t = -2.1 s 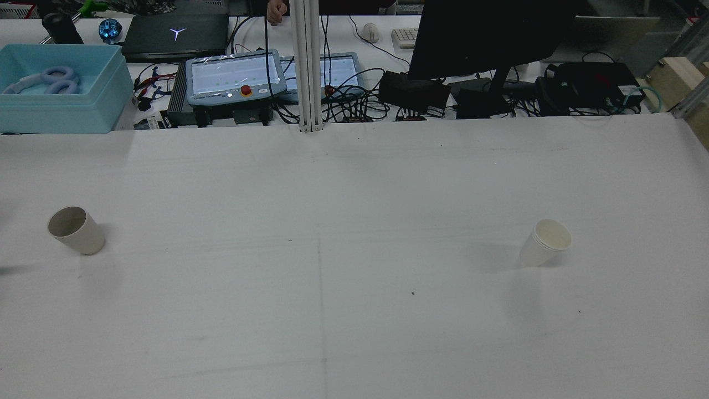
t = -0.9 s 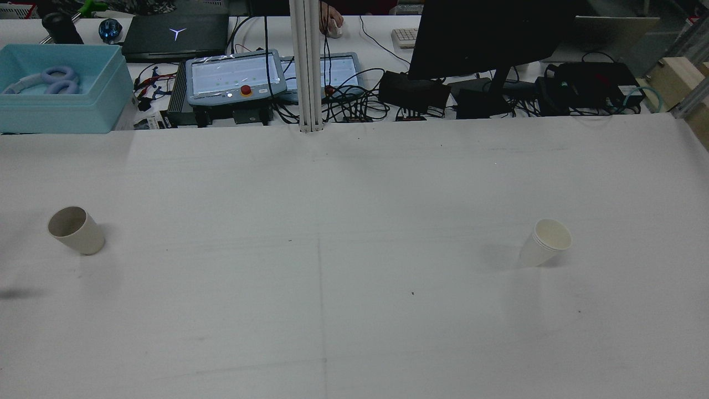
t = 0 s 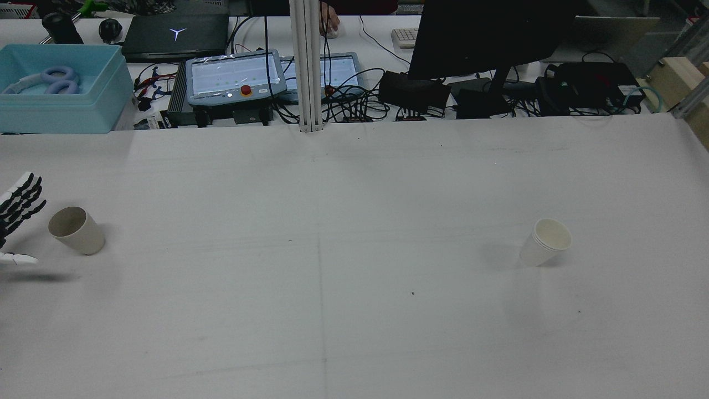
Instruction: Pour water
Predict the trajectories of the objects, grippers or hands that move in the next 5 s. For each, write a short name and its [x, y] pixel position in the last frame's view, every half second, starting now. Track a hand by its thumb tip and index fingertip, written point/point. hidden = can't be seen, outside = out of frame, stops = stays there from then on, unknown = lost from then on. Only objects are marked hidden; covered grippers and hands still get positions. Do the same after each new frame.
beige paper cup: [76, 231] [76, 231] [76, 231] [76, 231] [76, 231] [76, 231] [75, 229] [70, 228] [67, 215] [65, 201] [63, 196]
left robot hand: [37, 260]/[31, 173] [51, 271]/[55, 186] [70, 263]/[75, 183] [80, 258]/[85, 180] [84, 256]/[89, 181] [87, 254]/[92, 183] [89, 248]/[99, 190] [83, 246]/[102, 201] [82, 233]/[99, 189] [80, 220]/[97, 176] [80, 215]/[95, 171]

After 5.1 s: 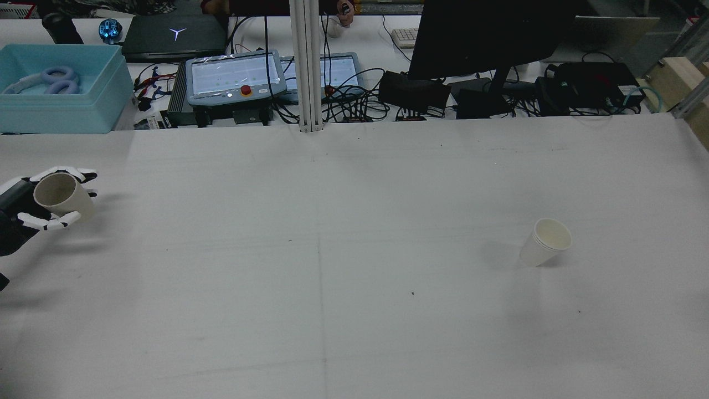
beige paper cup: [63, 196] [58, 190] [55, 185] [49, 184] [44, 182] [39, 183] [35, 187] [30, 192] [25, 197] [20, 196] [10, 194]
left robot hand: [80, 215]/[95, 171] [75, 208]/[91, 164] [72, 203]/[88, 158] [66, 201]/[83, 156] [60, 199]/[78, 154] [56, 200]/[73, 154] [51, 203]/[69, 159] [46, 208]/[65, 165] [41, 213]/[60, 172] [35, 212]/[54, 171] [24, 209]/[43, 167]
right robot hand: outside outside outside outside [659, 137]/[660, 84] [664, 157]/[668, 101] [666, 183]/[674, 123] [654, 190]/[663, 126] [642, 197]/[652, 130] [625, 211]/[633, 138] [625, 220]/[629, 146]

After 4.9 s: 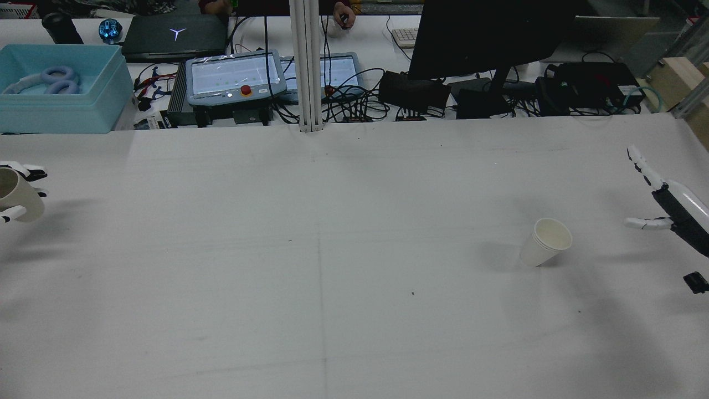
left robot hand: [24, 209]/[43, 167] [22, 209]/[41, 168] [24, 209]/[42, 168] [23, 207]/[42, 165] [19, 208]/[38, 166] [16, 210]/[35, 168] [12, 213]/[31, 169] [9, 215]/[28, 171] [6, 214]/[24, 169] [3, 208]/[18, 164] [1, 203]/[12, 159]
right robot hand: [626, 222]/[630, 146] [619, 210]/[620, 143] [611, 227]/[611, 169] [589, 229]/[590, 164] [587, 222]/[583, 161] [591, 220]/[582, 167] [588, 220]/[575, 170] [584, 221]/[569, 173] [583, 224]/[568, 173] [583, 228]/[575, 170] [583, 232]/[582, 166]

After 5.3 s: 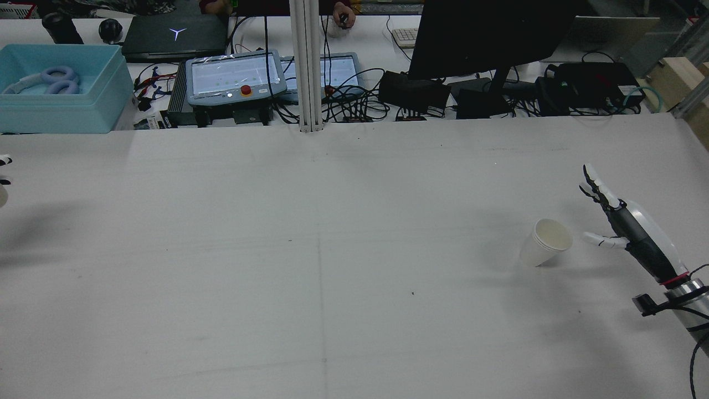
beige paper cup: [0, 183] [0, 192] [0, 195] stops
left robot hand: [0, 199]/[9, 156] [0, 206]/[23, 166] [0, 210]/[24, 170] [0, 212]/[23, 171] stops
right robot hand: [583, 235]/[586, 164] [604, 263]/[606, 190] [597, 269]/[603, 197] [589, 273]/[592, 204] [581, 273]/[585, 206] [574, 266]/[580, 202] [568, 261]/[576, 199] [563, 259]/[572, 199] [554, 258]/[564, 198] [545, 255]/[555, 195] [538, 252]/[547, 192]

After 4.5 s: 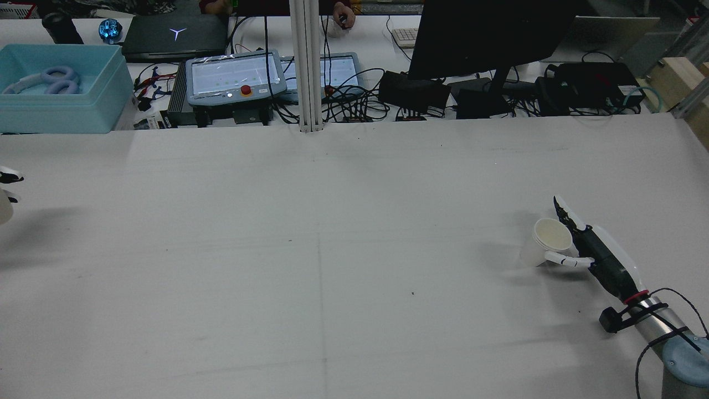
beige paper cup: [0, 199] [0, 200] [0, 201] [0, 201] [0, 201] [0, 201] [0, 202] [0, 201] [0, 200] [5, 198] [23, 190]
white paper cup: [545, 243] [543, 241] [540, 240] [537, 239] [534, 238] [534, 240] [535, 242] [540, 239] [545, 234] [558, 209] [575, 137]
left robot hand: [0, 215]/[21, 174] [0, 216]/[21, 175] [0, 216]/[21, 175] [0, 216]/[20, 175] [0, 216]/[20, 175] [0, 217]/[20, 176] [0, 217]/[20, 176] [0, 216]/[21, 175] [0, 215]/[22, 175] [8, 213]/[34, 176] [32, 207]/[67, 175]
right robot hand: [545, 255]/[555, 195] [538, 252]/[547, 192] [531, 250]/[539, 190] [525, 250]/[531, 190] [519, 250]/[524, 190] [518, 254]/[520, 196] [518, 259]/[518, 204] [524, 249]/[523, 202] [530, 238]/[530, 199] [543, 210]/[545, 174] [553, 143]/[563, 99]

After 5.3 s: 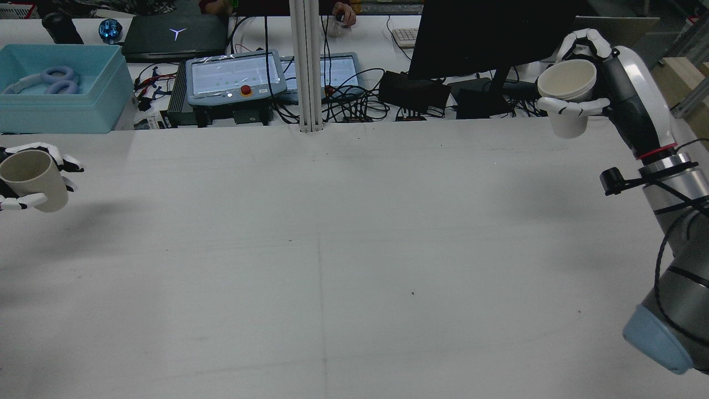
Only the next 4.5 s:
beige paper cup: [35, 181] [101, 179] [210, 230] [304, 243] [356, 232] [361, 233] [335, 199] [311, 185] [296, 197] [298, 218]
white paper cup: [567, 96] [492, 69] [434, 81] [385, 135] [372, 153] [433, 138] [492, 116] [514, 113] stops
left robot hand: [45, 198]/[82, 165] [109, 198]/[148, 165] [217, 251]/[252, 217] [311, 266]/[341, 230] [364, 256]/[387, 219] [370, 256]/[392, 222] [345, 218]/[369, 185] [321, 202]/[348, 167] [306, 216]/[337, 177] [308, 239]/[341, 199]
right robot hand: [538, 102]/[557, 58] [453, 81]/[482, 29] [394, 96]/[422, 43] [346, 155]/[373, 99] [333, 176]/[354, 117] [393, 164]/[411, 100] [449, 142]/[472, 78] [471, 137]/[494, 75] stops

